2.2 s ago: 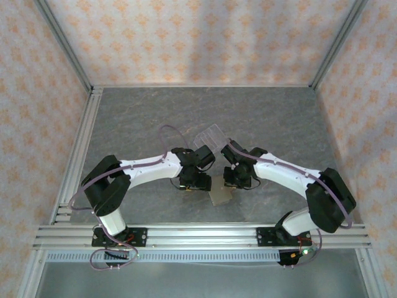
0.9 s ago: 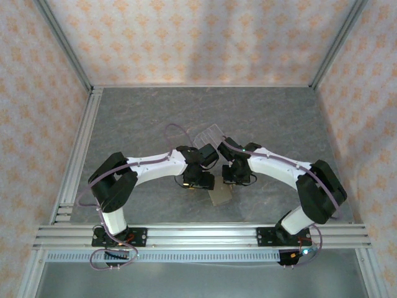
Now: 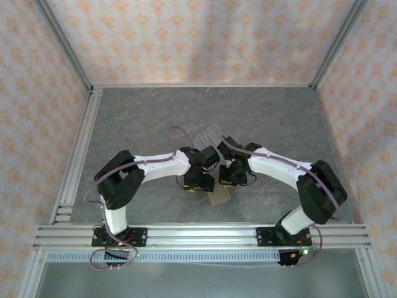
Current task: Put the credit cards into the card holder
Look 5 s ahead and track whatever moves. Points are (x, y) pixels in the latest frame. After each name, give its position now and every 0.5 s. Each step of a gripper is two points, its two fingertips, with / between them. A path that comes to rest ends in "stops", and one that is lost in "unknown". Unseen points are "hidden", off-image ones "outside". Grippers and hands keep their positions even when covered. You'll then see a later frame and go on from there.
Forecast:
robot's left gripper: (195, 189)/(209, 191) (195, 189)/(209, 191) (195, 189)/(209, 191) (195, 189)/(209, 191) (193, 191)/(207, 192) (194, 187)/(208, 188) (184, 183)/(198, 181) stops
robot's right gripper: (225, 184)/(225, 184) (220, 186)/(220, 186) (219, 187)/(219, 187) (219, 188)/(219, 188) (220, 188)/(220, 188) (220, 187)/(220, 187) (221, 186)/(221, 186) (220, 185)/(224, 186) (217, 184)/(222, 184) (220, 187)/(226, 187) (224, 189)/(224, 189)

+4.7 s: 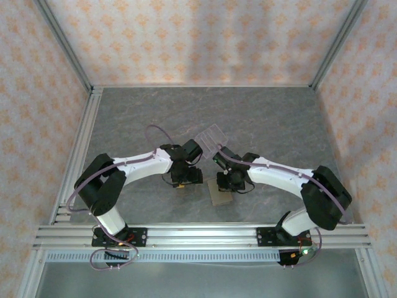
beige card holder wallet: (220, 191) (216, 192) (213, 193) (212, 194) (212, 194) (212, 194) (211, 193) (210, 193) (210, 190) (213, 186) (213, 187)
robot's left gripper: (184, 185)/(198, 183) (187, 186)/(201, 184) (193, 187)/(205, 186) (198, 189)/(205, 189) (199, 190)/(206, 189) (199, 189)/(206, 189) (199, 189)/(206, 189) (197, 189)/(204, 189) (197, 188)/(204, 187) (190, 175)/(198, 173) (188, 176)/(196, 175)
robot's right gripper: (222, 188)/(225, 188) (222, 189)/(222, 189) (218, 192)/(218, 192) (216, 191)/(216, 191) (214, 191)/(214, 191) (214, 193)/(214, 193) (214, 193)/(214, 193) (210, 192)/(210, 192) (212, 184)/(214, 184) (208, 173)/(213, 175) (211, 183)/(217, 183)

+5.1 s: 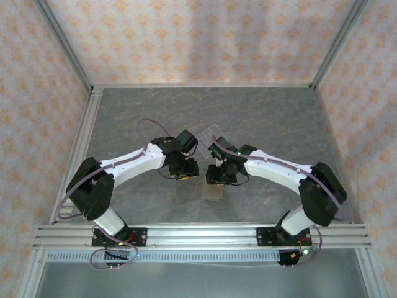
robot's left gripper: (188, 176)/(196, 175) (188, 177)/(196, 175) (188, 177)/(196, 176) (187, 179)/(195, 178) (188, 178)/(196, 177) (197, 185)/(204, 184) (202, 185)/(207, 185) (202, 184)/(205, 183) (200, 184)/(202, 184) (203, 187)/(204, 186) (203, 186)/(204, 186)
robot's right gripper: (210, 182)/(216, 182) (214, 184)/(221, 183) (216, 184)/(222, 183) (216, 185)/(221, 184) (220, 185)/(220, 185) (225, 185)/(225, 185) (223, 183)/(223, 183) (223, 182)/(223, 182) (219, 181)/(219, 181) (216, 184)/(216, 184) (216, 186)/(216, 186)

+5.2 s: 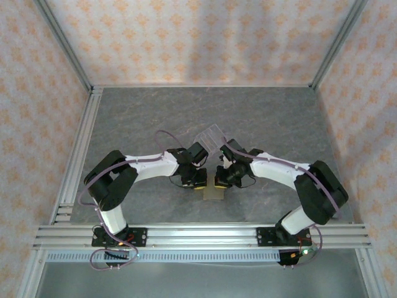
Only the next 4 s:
robot's left gripper: (203, 186)/(204, 186) (203, 186)/(204, 186) (204, 186)/(205, 186) (204, 187)/(206, 186) (204, 187)/(206, 186) (201, 176)/(204, 176) (134, 145)/(160, 142) (98, 154)/(121, 146) (104, 147)/(125, 139)
robot's right gripper: (217, 185)/(217, 185) (216, 184)/(216, 184) (218, 185)/(218, 185) (218, 186)/(218, 186) (219, 187)/(219, 187) (216, 176)/(224, 178) (229, 140)/(250, 147) (266, 147)/(289, 154) (278, 142)/(299, 151)

